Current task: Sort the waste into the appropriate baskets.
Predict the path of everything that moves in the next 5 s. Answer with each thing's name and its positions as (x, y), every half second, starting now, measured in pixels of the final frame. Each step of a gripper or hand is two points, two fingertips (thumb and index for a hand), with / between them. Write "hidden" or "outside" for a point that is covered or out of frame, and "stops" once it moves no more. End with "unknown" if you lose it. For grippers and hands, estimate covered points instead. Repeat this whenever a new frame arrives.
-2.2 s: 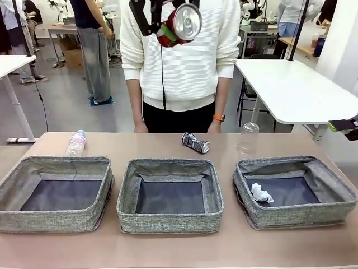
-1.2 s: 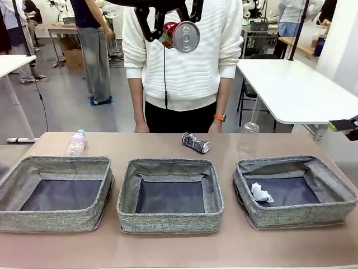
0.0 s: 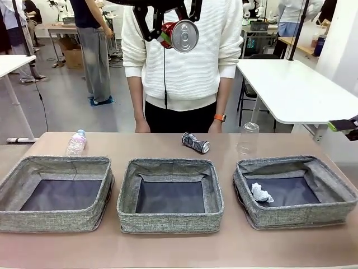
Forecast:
crushed red can: (179, 36) (179, 36) (179, 36) (179, 42) (181, 84) (185, 153) (180, 155) (175, 167) (175, 180) (175, 193) (175, 193)
hand on the left: (149, 137)/(145, 145) (168, 109)/(173, 119) (171, 127)/(163, 142) (172, 136)/(164, 154) (173, 135)/(165, 153) (172, 136)/(164, 154) (172, 136)/(163, 154) (170, 134)/(162, 153) (164, 125)/(159, 142) (158, 116)/(156, 131) (142, 132)/(137, 143)
hand on the right: (209, 137)/(212, 146) (209, 137)/(212, 146) (210, 137)/(213, 146) (210, 137)/(213, 146) (210, 137)/(213, 146) (210, 137)/(213, 146) (210, 137)/(213, 146) (209, 137)/(213, 146) (206, 137)/(210, 146) (204, 136)/(207, 145) (197, 136)/(200, 145)
robot's left gripper: (188, 49)/(177, 53) (188, 49)/(177, 53) (188, 49)/(177, 53) (188, 49)/(177, 53) (187, 88)/(177, 89) (193, 156)/(184, 156) (187, 156)/(178, 156) (191, 153)/(166, 153) (194, 153)/(164, 152) (199, 152)/(168, 152) (198, 88)/(172, 105)

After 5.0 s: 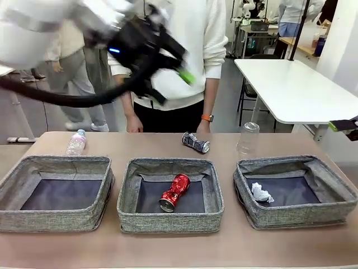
hand on the left: (142, 132)/(137, 143) (135, 136)/(131, 144) (140, 136)/(136, 145) (146, 136)/(142, 145) stops
hand on the right: (197, 136)/(200, 145) (195, 137)/(199, 146) (200, 137)/(203, 146) (205, 138)/(208, 147) (208, 138)/(211, 147) (208, 137)/(212, 146) (207, 127)/(209, 137) (204, 108)/(204, 119) (198, 110)/(200, 124) stops
robot's left gripper: (198, 88)/(172, 105) (76, 78)/(77, 113) (20, 84)/(25, 120) outside/(5, 109) outside/(10, 114) stops
robot's right gripper: (332, 125)/outside (332, 125)/outside (332, 125)/outside (332, 126)/outside (332, 126)/outside (332, 126)/outside (332, 126)/outside (332, 126)/outside (332, 126)/outside (332, 126)/outside (303, 129)/(321, 92)

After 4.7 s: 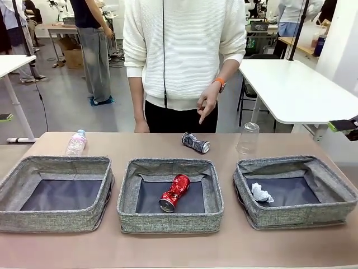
robot's right gripper: (332, 126)/outside (243, 137)/(241, 116) (221, 144)/(211, 136) (221, 123)/(207, 120) (201, 124)/(185, 125) (203, 124)/(187, 126) (202, 127)/(187, 132) (205, 132)/(190, 137) (208, 134)/(192, 139) (208, 141)/(192, 146) (207, 142)/(191, 147)

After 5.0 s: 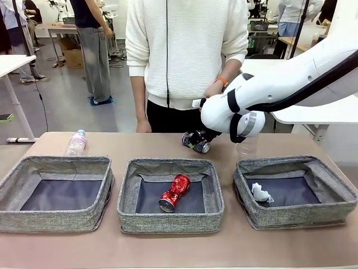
crushed black can: (195, 143) (196, 143) (197, 142) (197, 142) (186, 135) (168, 122) (153, 113) (153, 113) (156, 107) (186, 95) (174, 59)
hand on the left: (151, 134)/(147, 143) (150, 134)/(146, 143) (149, 134)/(145, 143) (148, 134)/(144, 143) (145, 135)/(141, 144) (141, 135)/(136, 144) (137, 136)/(133, 145) (137, 136)/(132, 145) (137, 137)/(132, 146) (141, 137)/(137, 146) (147, 137)/(142, 146)
hand on the right: (200, 109)/(202, 123) (200, 109)/(202, 123) (199, 109)/(201, 123) (198, 109)/(200, 123) (199, 116)/(201, 129) (201, 127)/(203, 137) (201, 136)/(205, 144) (200, 135)/(203, 144) (201, 136)/(204, 145) (203, 137)/(207, 145) (208, 138)/(212, 147)
robot's right gripper: (207, 142)/(191, 147) (206, 145)/(193, 149) (203, 146)/(195, 148) (201, 145)/(196, 147) (200, 145)/(195, 147) (174, 124)/(170, 127) (172, 122)/(167, 125) (172, 122)/(167, 125) (160, 116)/(155, 117) (200, 99)/(190, 99) (175, 61)/(160, 59)

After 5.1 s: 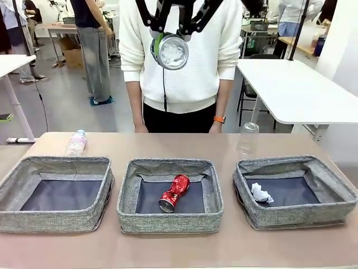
crushed black can: (169, 51) (181, 29) (182, 29) (182, 29) (182, 29) (182, 29) (182, 29) (175, 69) (172, 140) (172, 165) (183, 193)
hand on the right: (209, 138)/(213, 147) (210, 138)/(214, 147) (210, 138)/(214, 147) (210, 138)/(214, 147) (208, 133)/(211, 143) (187, 121)/(189, 135) (173, 122)/(177, 139) (170, 126)/(177, 143) (171, 126)/(177, 143) stops
robot's right gripper: (176, 55)/(160, 53) (188, 31)/(172, 28) (187, 33)/(172, 31) (187, 33)/(172, 31) (187, 33)/(172, 31) (187, 33)/(172, 31) (187, 33)/(172, 31) (186, 42)/(170, 40) (174, 169)/(163, 171) (176, 162)/(162, 163) (182, 158)/(156, 159)

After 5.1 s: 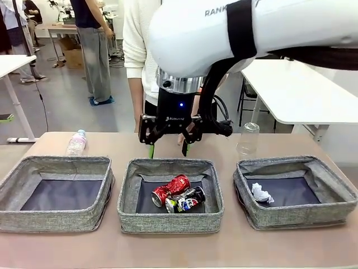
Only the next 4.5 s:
hand on the left: (148, 135)/(144, 144) (147, 135)/(142, 144) (143, 136)/(139, 145) (139, 137)/(135, 146) (139, 137)/(135, 146) (143, 136)/(139, 145) (129, 126)/(118, 135) (110, 113)/(91, 122) (108, 115)/(89, 124) (107, 116)/(88, 126)
hand on the right: (173, 127)/(180, 145) (176, 118)/(179, 133) (187, 127)/(191, 139) (199, 136)/(202, 145) (201, 136)/(204, 145) (204, 137)/(207, 146) (209, 138)/(212, 147) (214, 138)/(216, 147) (211, 136)/(214, 145) (209, 136)/(212, 145)
robot's left gripper: outside/(10, 115) outside/(9, 115) outside/(9, 115) outside/(9, 115) outside/(9, 115) outside/(9, 115) outside/(9, 115) outside/(9, 115) outside/(9, 115) (30, 94)/(19, 118)
robot's right gripper: (183, 156)/(154, 157) (162, 144)/(130, 130) (216, 105)/(214, 61) (326, 107)/(340, 64) (314, 111)/(324, 69) stops

